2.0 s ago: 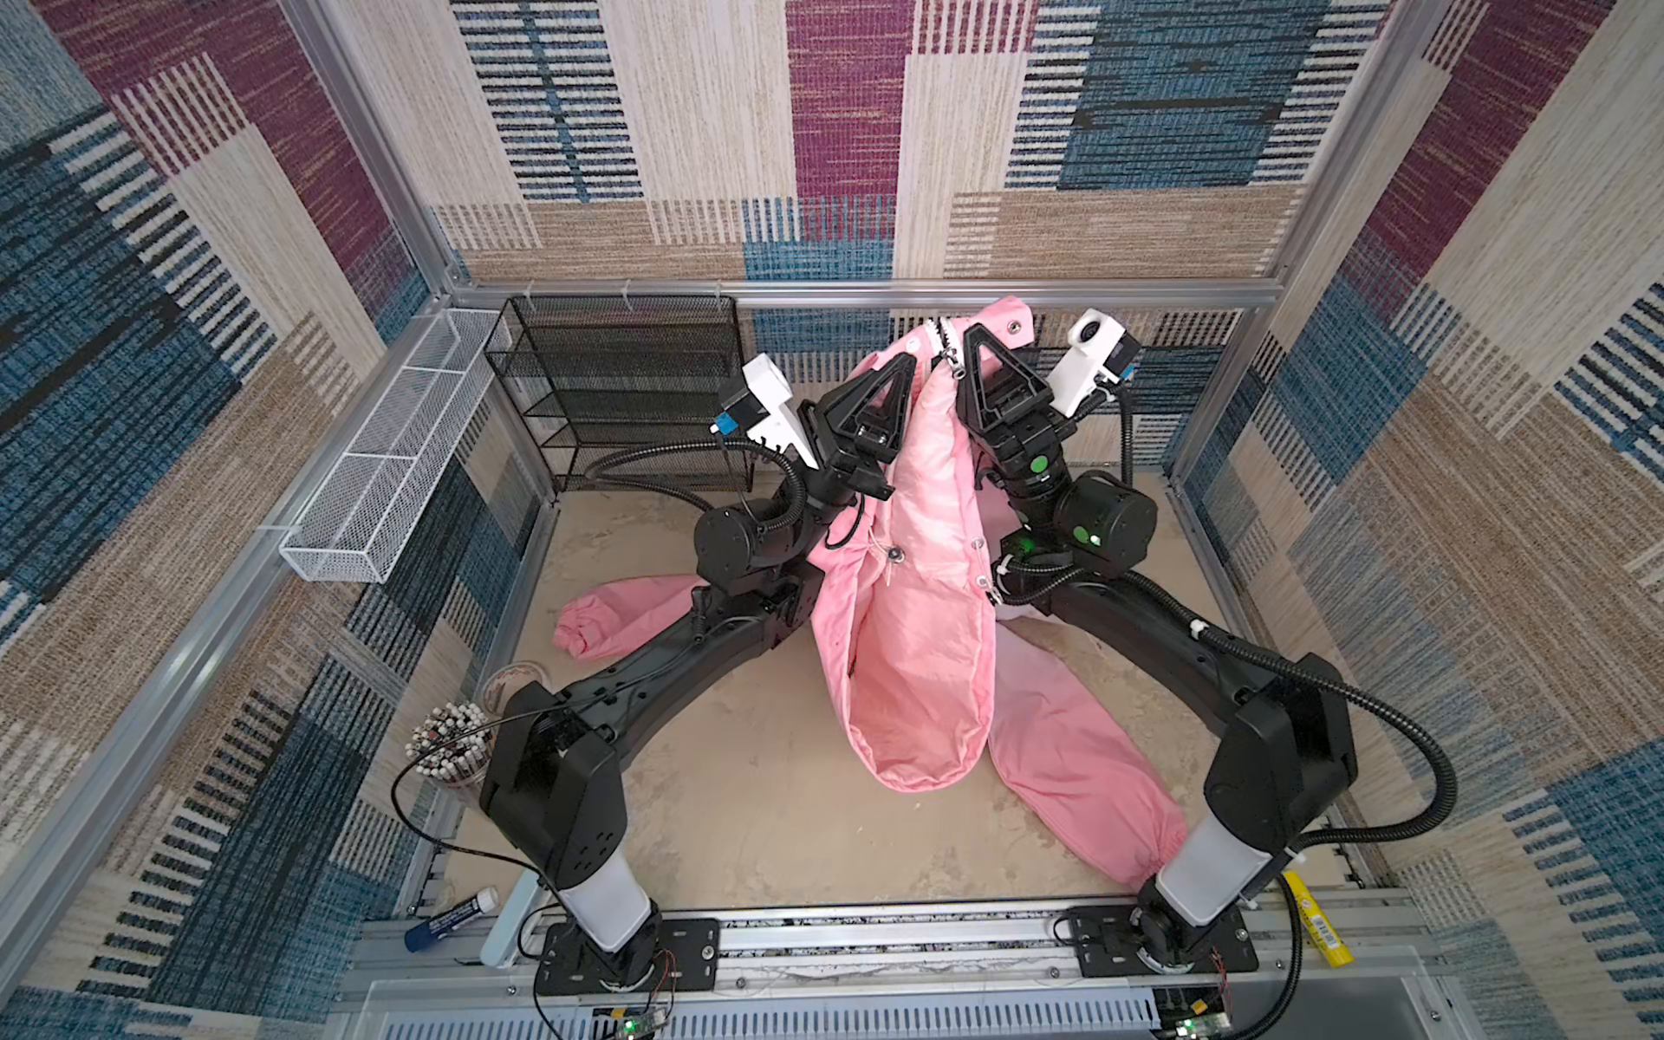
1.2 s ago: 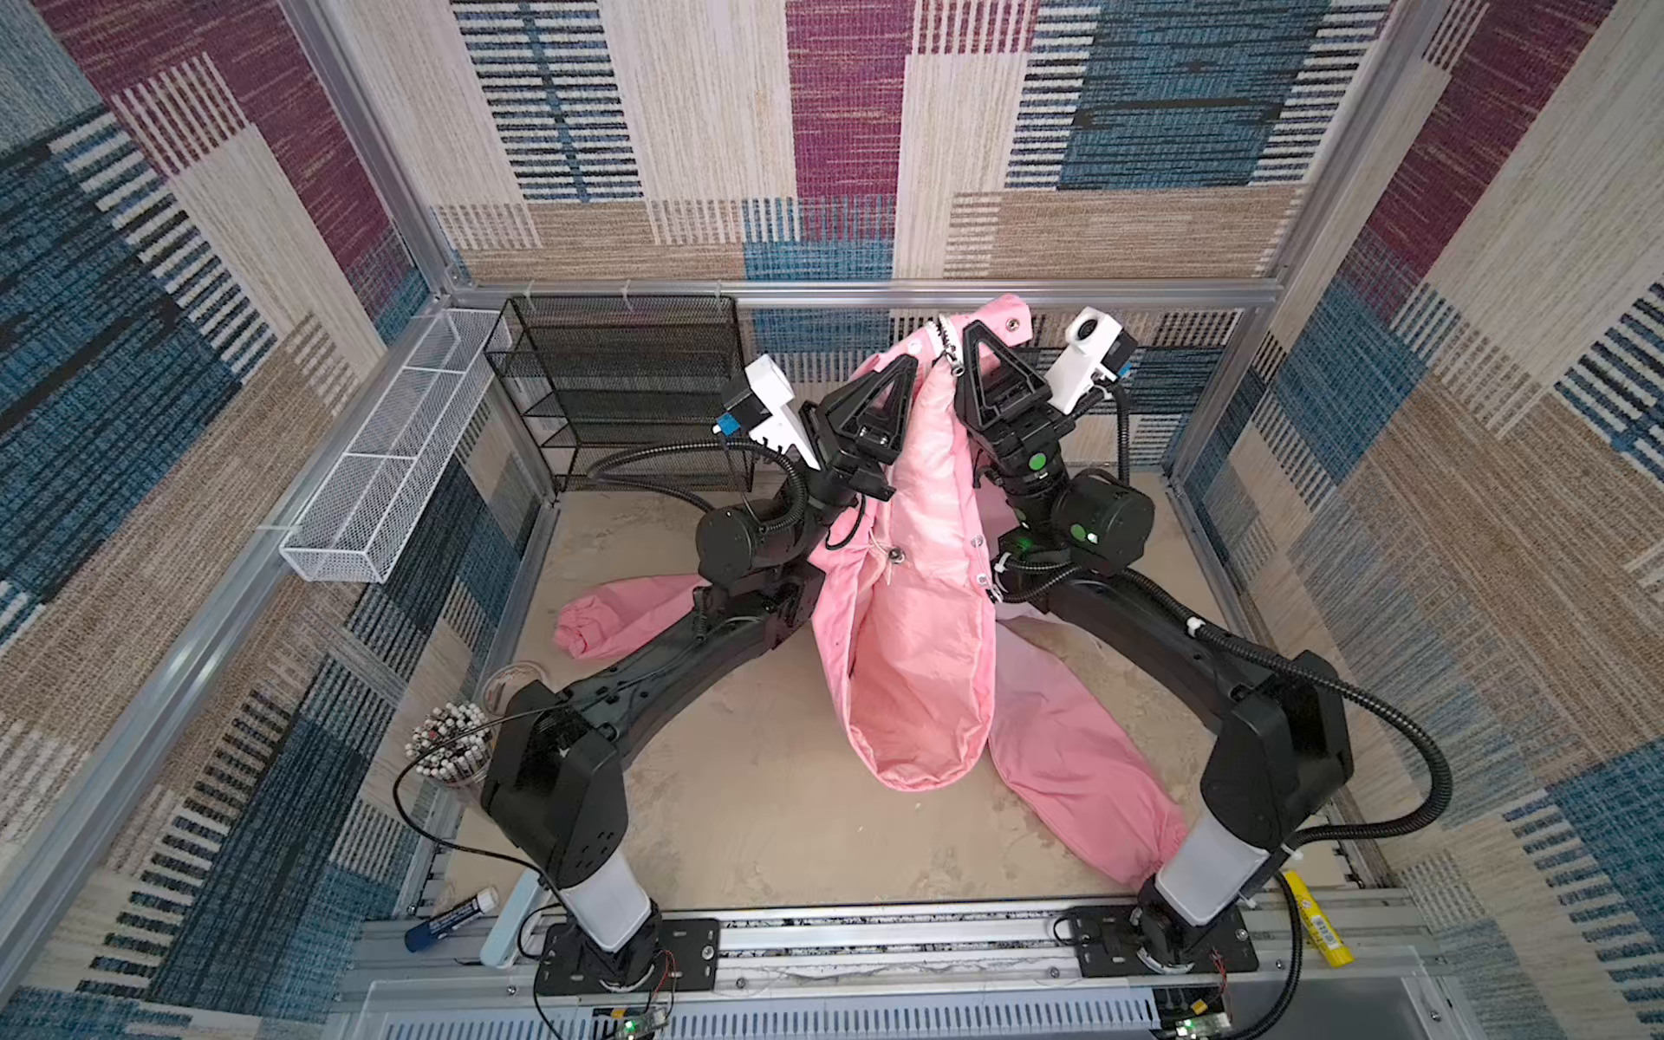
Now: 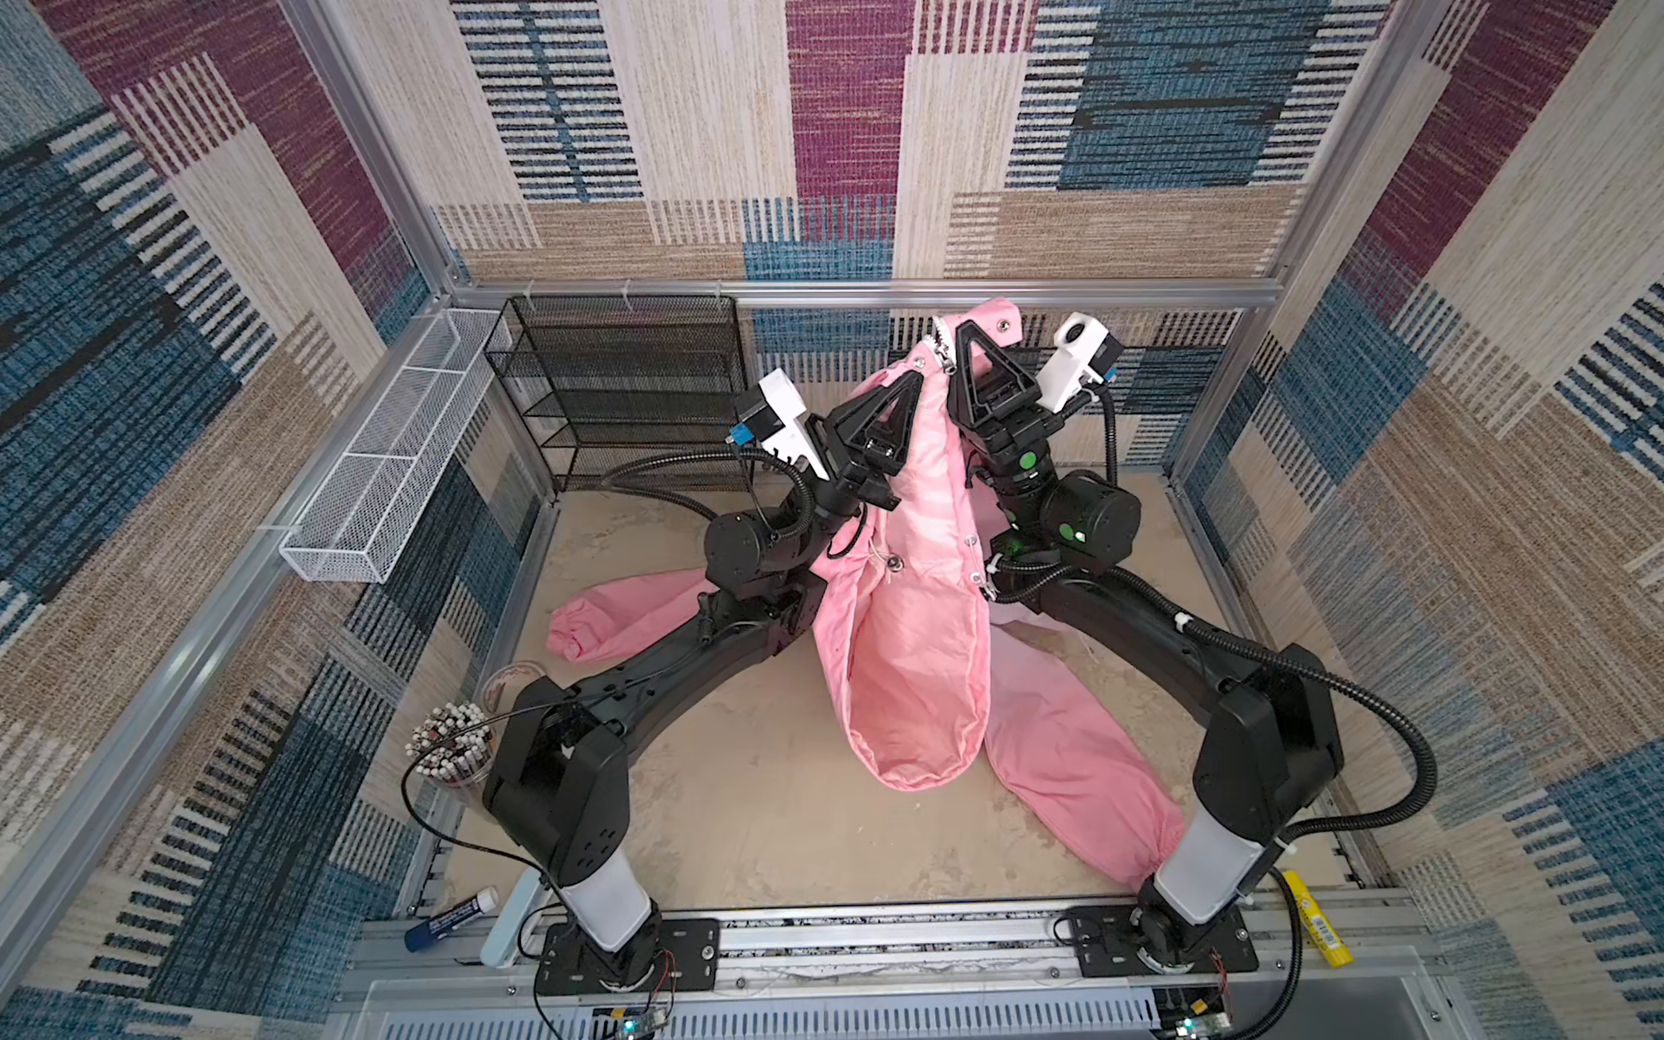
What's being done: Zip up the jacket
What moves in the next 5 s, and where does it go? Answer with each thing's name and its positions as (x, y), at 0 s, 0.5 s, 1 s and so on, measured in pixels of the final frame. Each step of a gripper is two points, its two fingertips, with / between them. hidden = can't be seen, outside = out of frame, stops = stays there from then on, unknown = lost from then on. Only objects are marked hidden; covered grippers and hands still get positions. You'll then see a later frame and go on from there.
pink jacket: (915, 621) (910, 637) (905, 653) (884, 668) stops
robot's left gripper: (917, 374)/(917, 374) (916, 392)/(916, 393) (904, 461)/(904, 461) (925, 627)/(925, 627) (939, 669)/(940, 669) stops
robot's right gripper: (967, 324)/(965, 323) (959, 329)/(957, 329) (931, 407)/(931, 407) (938, 575)/(938, 575) (981, 615)/(978, 620) (997, 590)/(994, 630) (977, 633)/(993, 692) (954, 634)/(962, 681) (947, 636)/(953, 683) stops

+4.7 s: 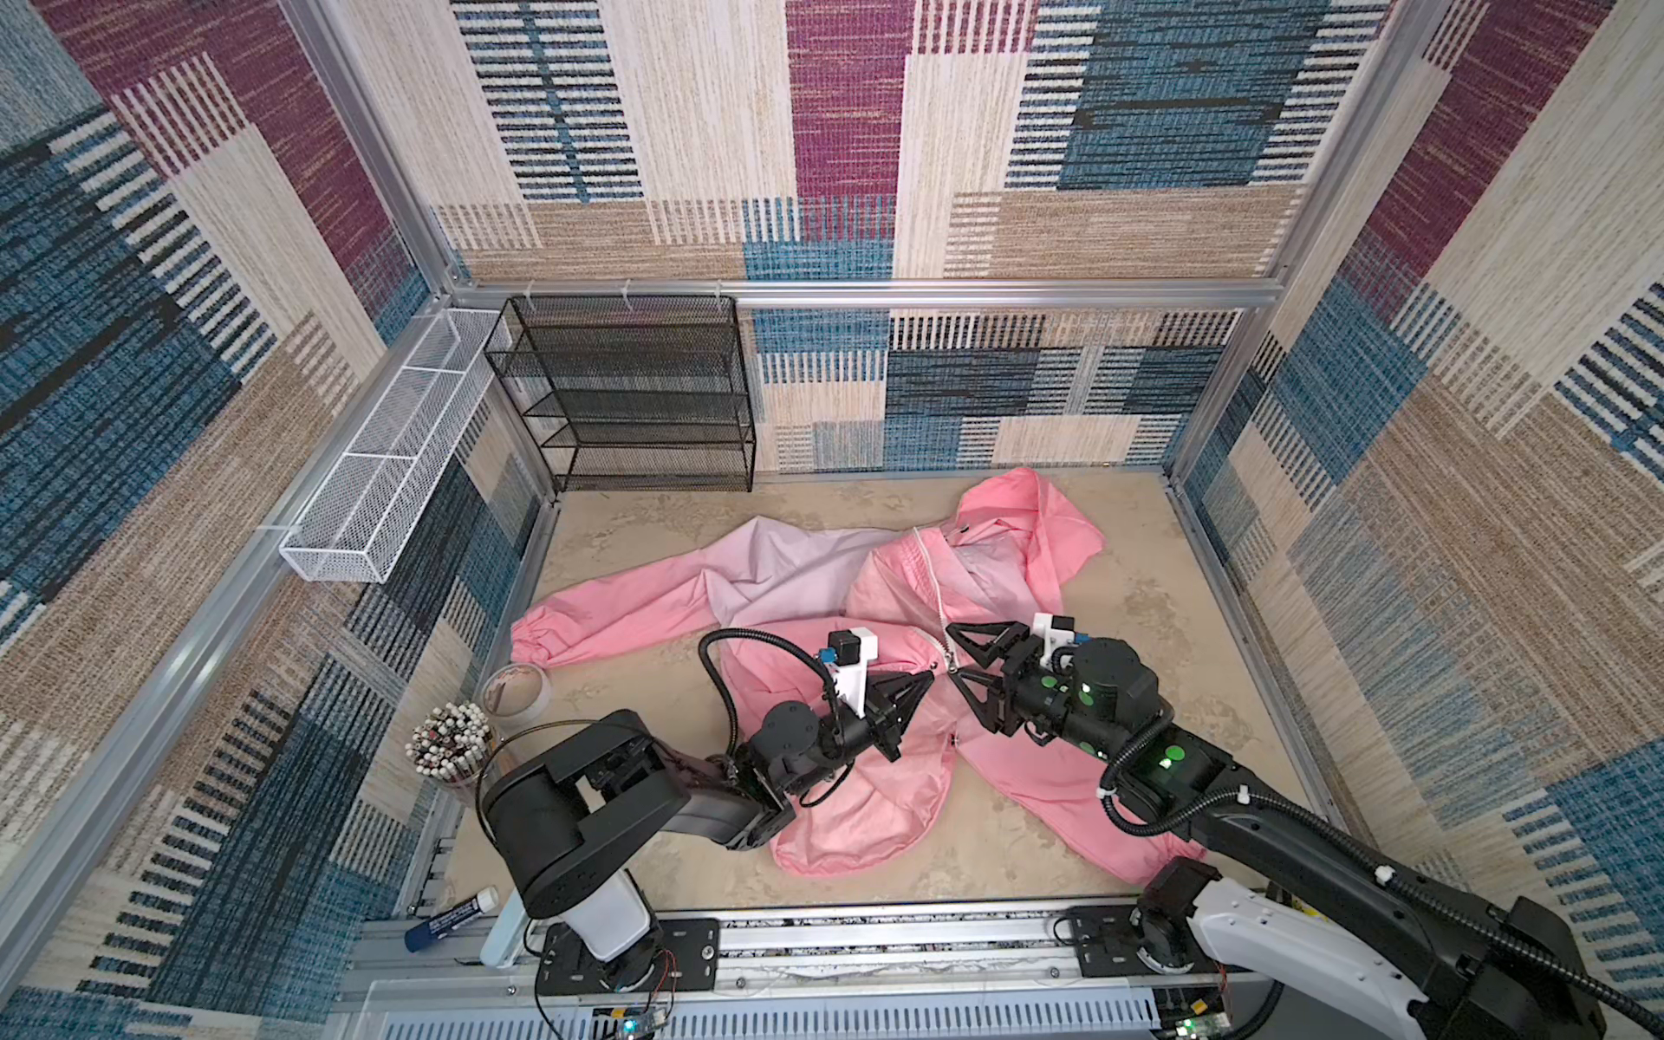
robot's left gripper: (932, 676)/(932, 676) (932, 677)/(932, 677) (932, 677)/(932, 677) (932, 677)/(932, 677) (931, 676)/(931, 676) (931, 675)/(931, 675) (931, 675)/(931, 675) (928, 677)/(928, 677) (919, 680)/(919, 680) (887, 661)/(887, 661) (765, 655)/(765, 655)
robot's right gripper: (947, 629)/(949, 671) (948, 630)/(949, 674) (949, 629)/(950, 676) (948, 642)/(950, 678) (948, 643)/(949, 672) (948, 650)/(949, 670) (948, 660)/(949, 665) (946, 660)/(946, 661) (931, 630)/(931, 631) (946, 568)/(947, 618) (913, 524)/(965, 552)

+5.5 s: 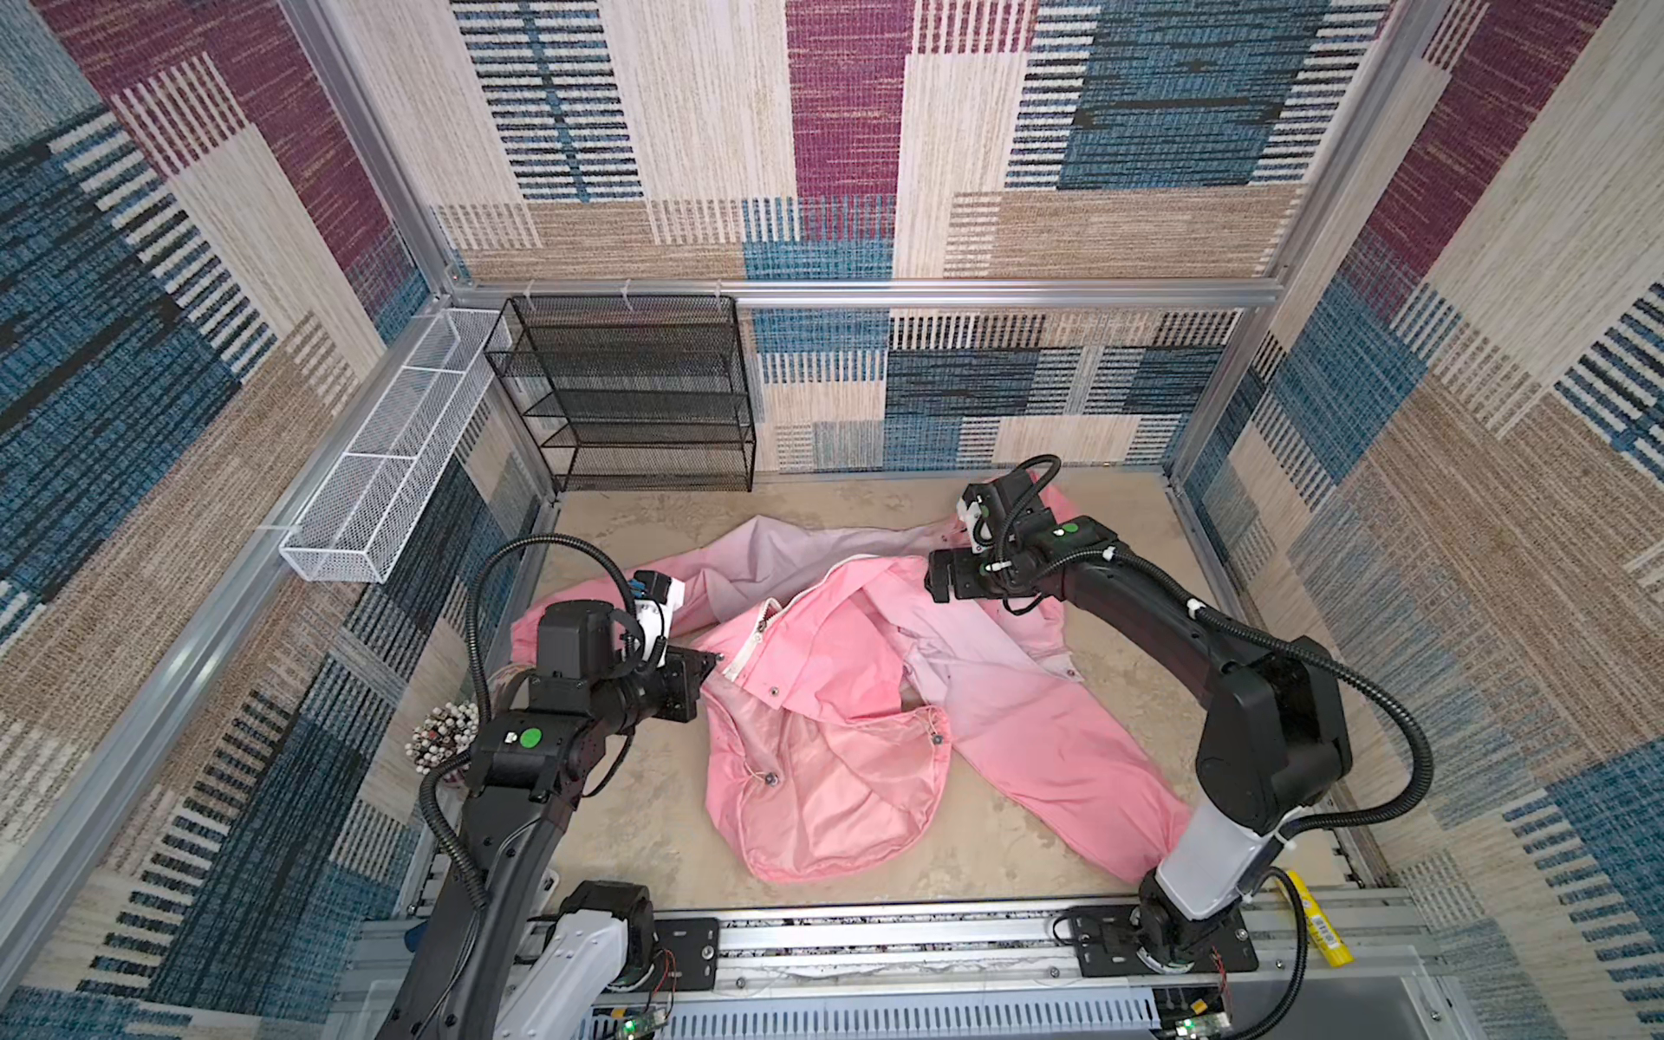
pink jacket: (881, 676) (893, 628) (900, 585) (897, 583) (907, 611) stops
robot's left gripper: (714, 660)/(714, 660) (711, 602)/(712, 602) (741, 421)/(741, 421) (718, 552)/(719, 552) (705, 666)/(705, 666) (709, 643)/(710, 643) (713, 655)/(713, 655) (714, 659)/(714, 659) (716, 665)/(716, 665) (716, 665)/(716, 664) (711, 673)/(731, 665)
robot's right gripper: (926, 583)/(986, 579) (947, 583)/(948, 583) (1110, 347)/(1112, 347) (1021, 568)/(1057, 570) (921, 615)/(981, 617) (840, 624)/(877, 617) (776, 658)/(809, 644) (743, 666)/(771, 658) (748, 655)/(768, 651) (771, 654)/(773, 653) (759, 675)/(760, 675)

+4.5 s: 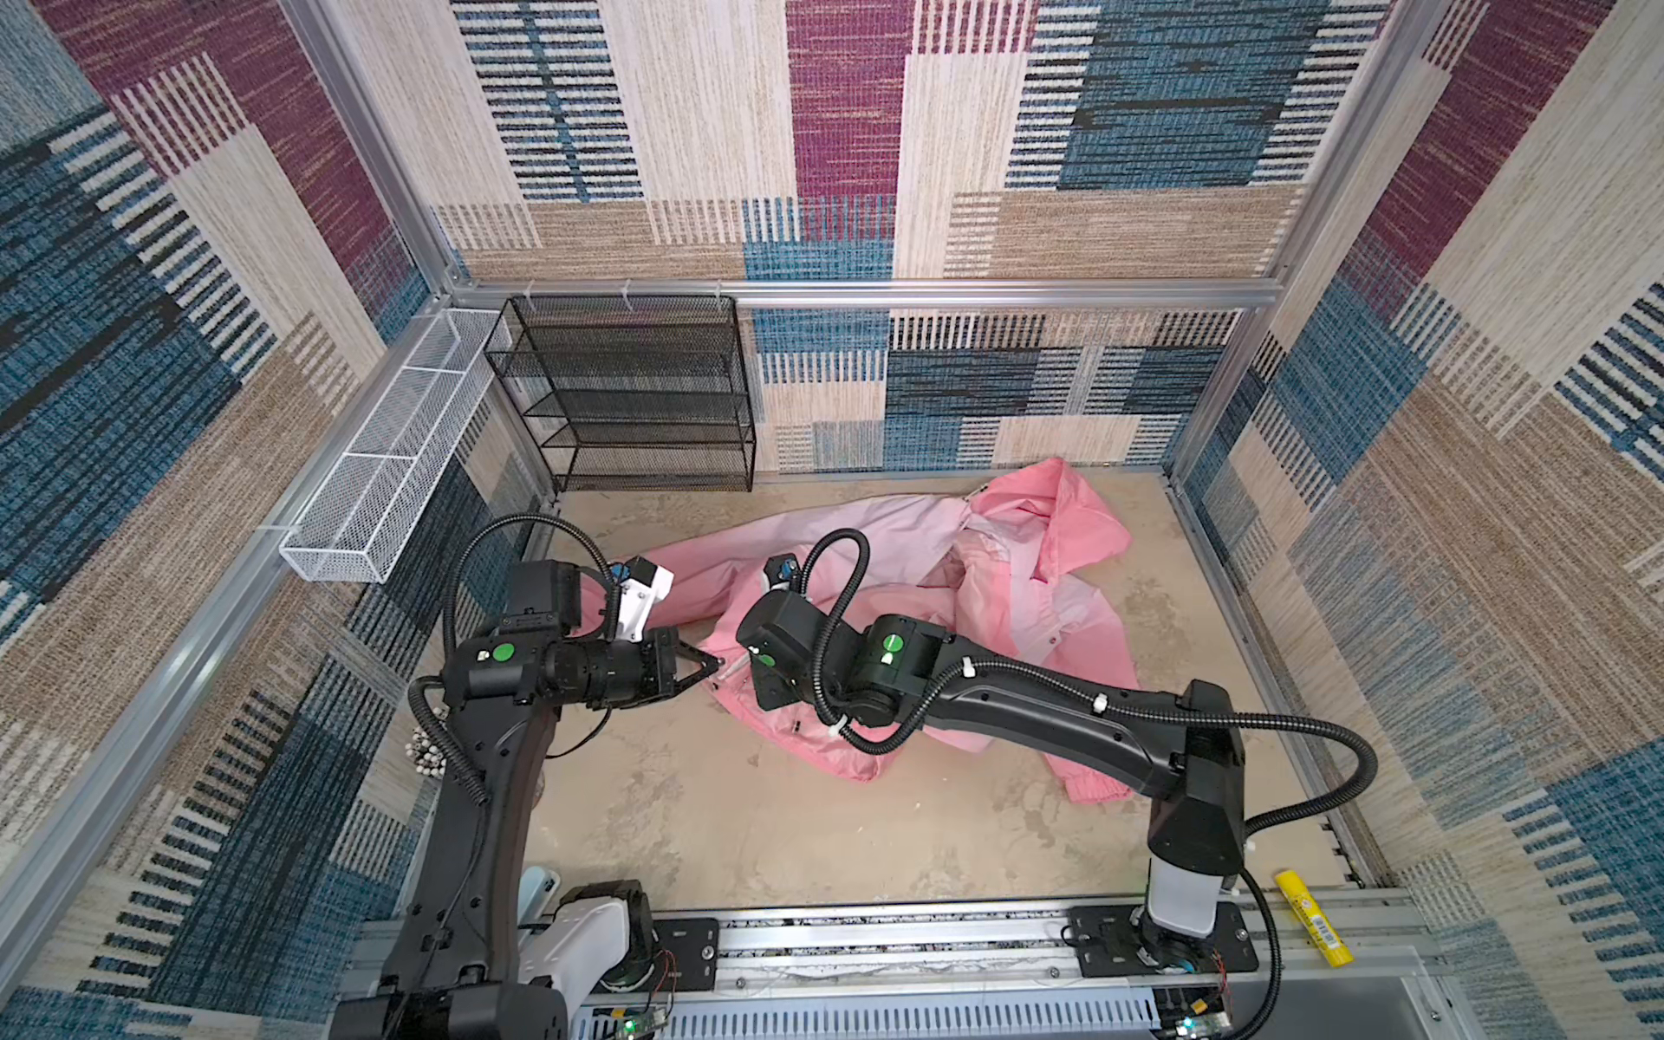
pink jacket: (907, 614) (904, 615) (902, 616) (902, 616) (900, 619) (896, 626) (892, 630) (880, 627) (875, 639) (888, 662) (891, 666)
robot's left gripper: (716, 665)/(716, 664) (711, 675)/(733, 667) (719, 696)/(743, 686) (723, 671)/(741, 667) (724, 666)/(726, 666) (705, 657)/(708, 657) (647, 630)/(650, 629) (631, 563)/(634, 562) (627, 516)/(630, 515) (637, 539)/(640, 538) (663, 632)/(666, 631)
robot's right gripper: (772, 655)/(774, 654) (758, 677)/(760, 677) (758, 668)/(759, 667) (758, 678)/(759, 677) (758, 675)/(760, 674) (790, 694)/(791, 694) (846, 620)/(848, 620) (931, 506)/(932, 506) (1018, 490)/(1020, 490) (998, 570)/(999, 570) (944, 655)/(987, 667)

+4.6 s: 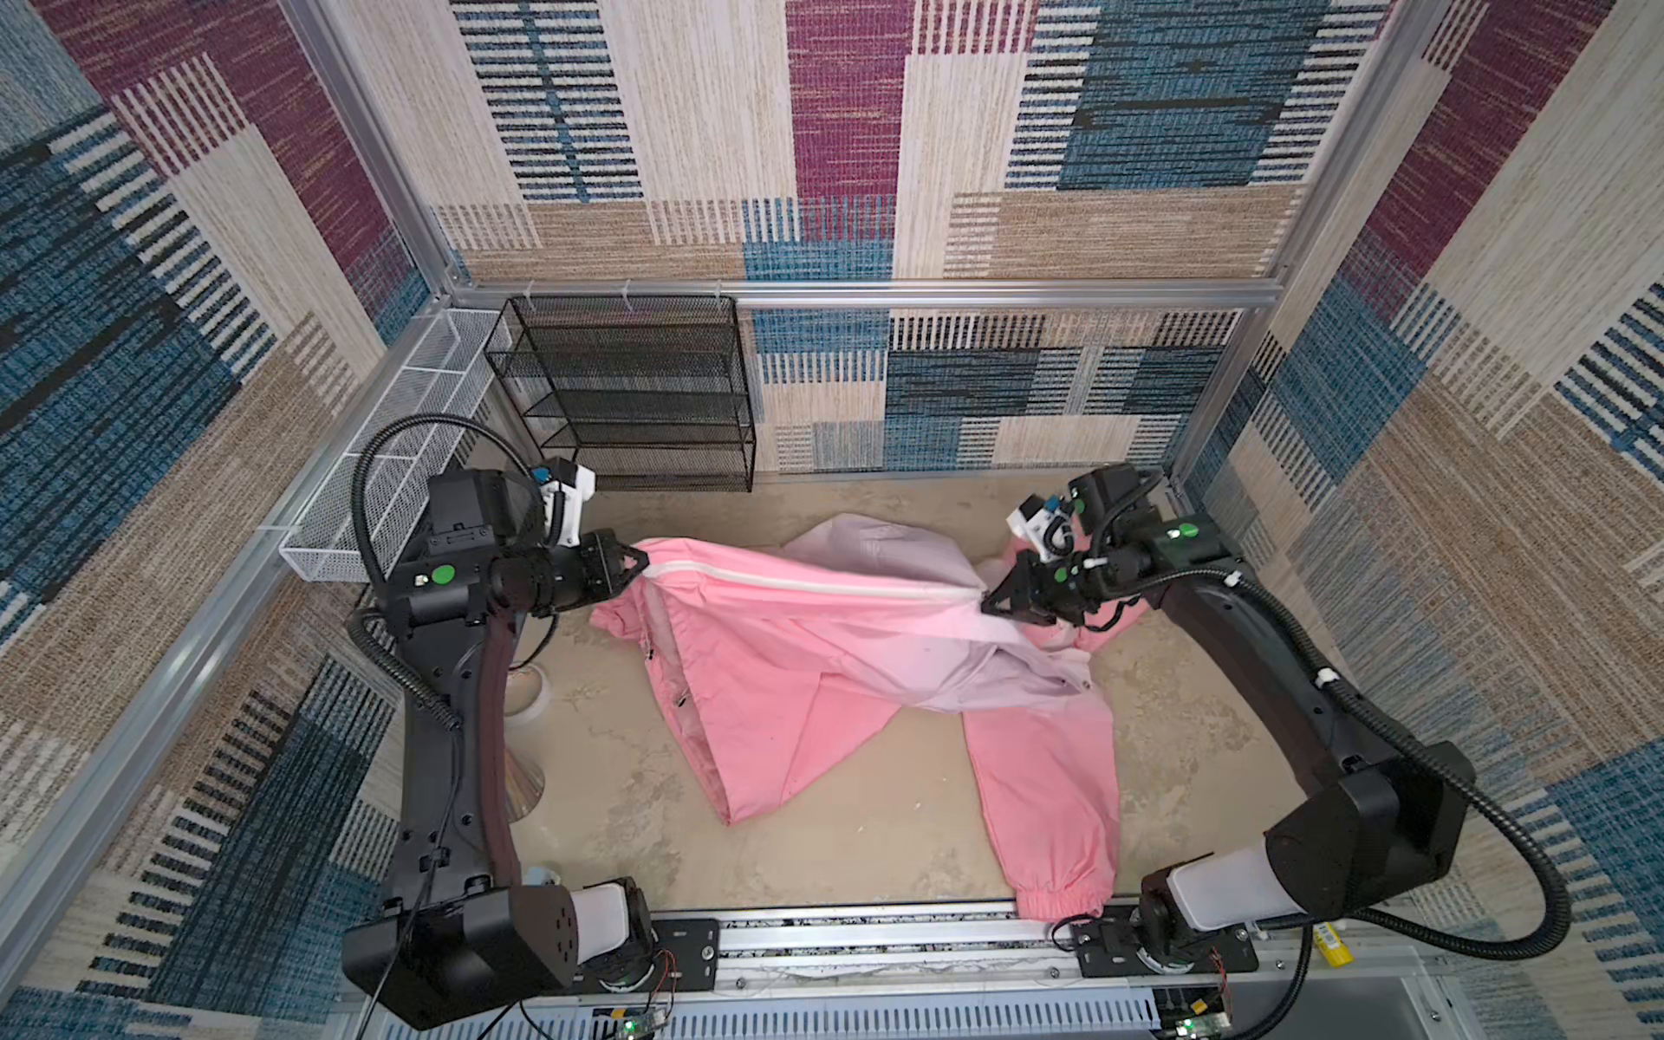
pink jacket: (889, 666) (891, 666) (877, 671) (858, 679) (861, 654) (866, 655) (858, 659) (861, 649) stops
robot's left gripper: (645, 560)/(648, 559) (661, 633)/(664, 632) (577, 621)/(581, 620) (582, 629)/(586, 628) (583, 575)/(587, 574) (620, 628)/(622, 627) (622, 629)/(625, 627) (625, 595)/(627, 593) stops
robot's right gripper: (985, 607)/(986, 607) (944, 663)/(989, 674) (973, 635)/(1021, 651) (961, 617)/(980, 627) (1022, 535)/(1024, 535) (1039, 561)/(1091, 591) (977, 657)/(989, 663) (985, 648)/(986, 649) (958, 628)/(979, 637) (917, 649)/(941, 655) (911, 646)/(930, 649)

